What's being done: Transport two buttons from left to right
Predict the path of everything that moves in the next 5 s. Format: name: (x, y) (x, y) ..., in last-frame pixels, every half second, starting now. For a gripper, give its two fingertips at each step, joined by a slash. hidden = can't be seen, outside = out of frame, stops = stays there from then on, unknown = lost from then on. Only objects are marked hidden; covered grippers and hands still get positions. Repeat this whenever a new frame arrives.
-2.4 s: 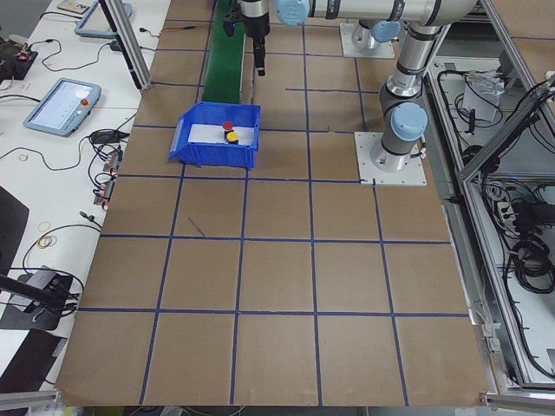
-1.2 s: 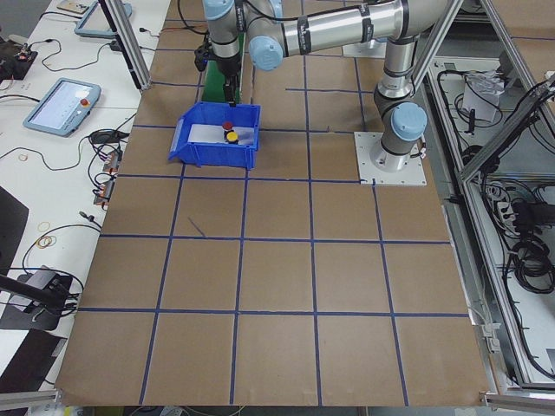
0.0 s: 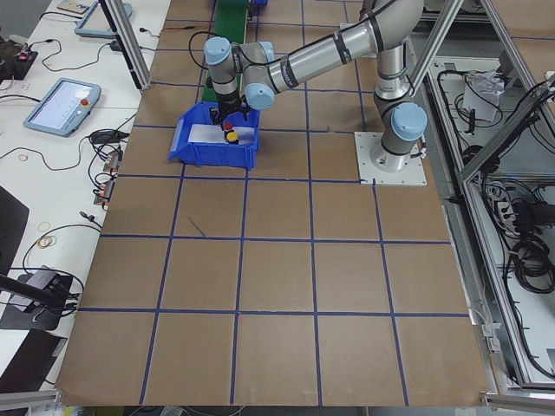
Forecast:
red push button: (228, 129) (228, 129) (228, 129) (228, 128) (226, 122) (224, 110) (223, 99) (221, 89) (218, 91) (218, 91) hidden
robot's left gripper: (224, 129)/(245, 121) (218, 129)/(241, 125) (218, 130)/(239, 128) (223, 131)/(233, 130) (223, 121)/(232, 121) (226, 93)/(236, 92) (221, 84)/(231, 83) (217, 89)/(225, 90) (214, 93)/(223, 94) (208, 91)/(225, 91) (201, 91)/(224, 91)

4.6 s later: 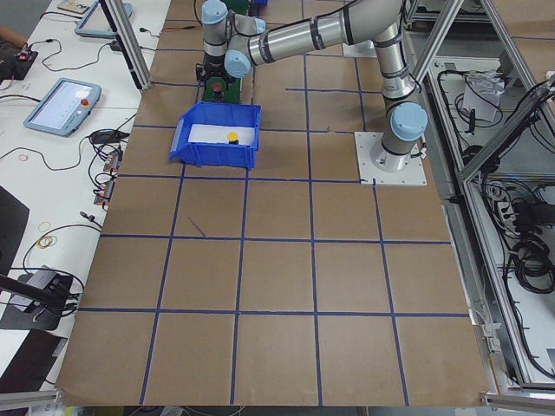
yellow push button: (232, 139) (232, 139) (232, 139) (232, 139) (232, 139) (232, 138) (230, 134) (224, 111) (218, 88) stops
robot's left gripper: (207, 89)/(226, 89) (200, 95)/(223, 94) (204, 125)/(227, 119) (220, 136)/(243, 130) (221, 138)/(244, 134) (220, 140)/(241, 138) (227, 141)/(237, 140) (221, 129)/(231, 128) (213, 89)/(223, 89) (211, 83)/(221, 83) (213, 92)/(222, 92)

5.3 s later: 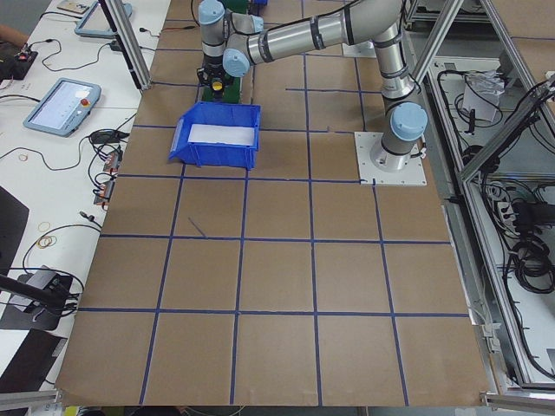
red push button: hidden hidden hidden hidden (222, 62) (222, 61) (223, 59) (223, 57) (223, 55) stops
yellow push button: (217, 90) (217, 91) (217, 91) (217, 90) (218, 88) (218, 86) (218, 84) (218, 82) (219, 80) (219, 78) (219, 76)
robot's left gripper: (213, 92)/(222, 92) (213, 94)/(222, 94) (210, 89)/(231, 89) (226, 75)/(250, 73) (250, 74)/(270, 65) (256, 83)/(265, 69) (264, 77)/(266, 60) (271, 72)/(271, 56) (269, 75)/(268, 58) stops

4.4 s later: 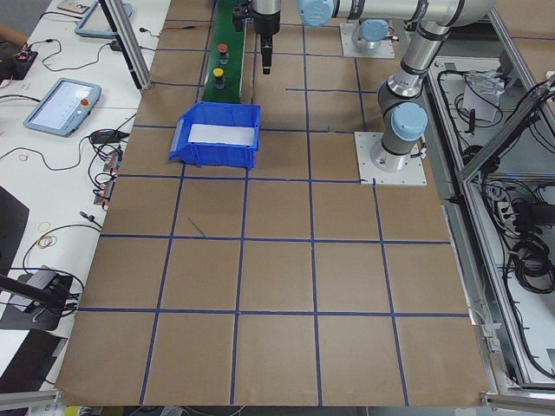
red push button: (223, 54) (223, 52) (223, 50) (224, 48) (224, 46) (224, 44) (225, 43) (225, 41) (225, 39) stops
yellow push button: (219, 78) (219, 76) (219, 74) (219, 72) (220, 70) (220, 68) (220, 66) (221, 64) (221, 62) (221, 60) (222, 58)

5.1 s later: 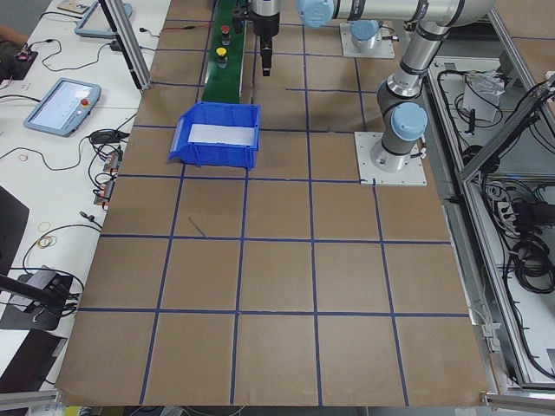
red push button: (225, 36) (226, 33) (226, 31) (226, 29) (226, 28) (227, 26) (227, 24) (227, 22) (227, 21) stops
yellow push button: (222, 57) (222, 55) (222, 54) (222, 52) (223, 50) (223, 48) (223, 46) (224, 44) (224, 42) stops

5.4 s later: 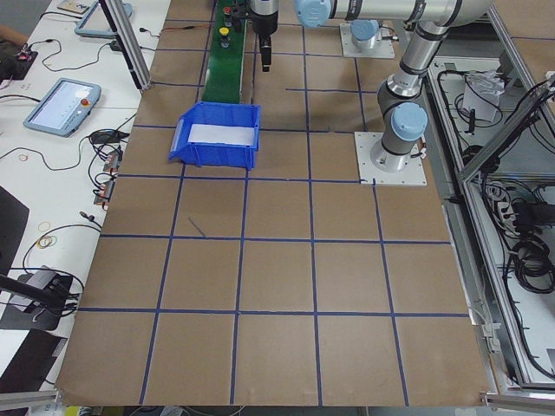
red push button: (228, 16) (228, 14) (228, 12) (229, 11) (229, 9) (229, 7) (229, 5) (229, 4) hidden hidden hidden
yellow push button: (225, 37) (225, 36) (225, 34) (225, 32) (225, 30) (225, 29) (226, 27) (226, 25) (226, 24) stops
robot's left gripper: (266, 72)/(263, 53) (264, 78)/(261, 59) (262, 81)/(262, 62) (260, 85)/(262, 68) (265, 80)/(266, 63) (267, 77)/(266, 60) (265, 73)/(264, 56) (265, 73)/(264, 56) (263, 73)/(262, 55) (263, 71)/(262, 54) (265, 67)/(264, 48)
robot's right gripper: (242, 1)/outside (242, 0)/outside (241, 0)/outside (239, 0)/outside outside (236, 0)/outside (237, 2)/(220, 0) (236, 6)/(219, 4) (236, 7)/(219, 6) (235, 8)/(220, 7) (231, 9)/(223, 8)

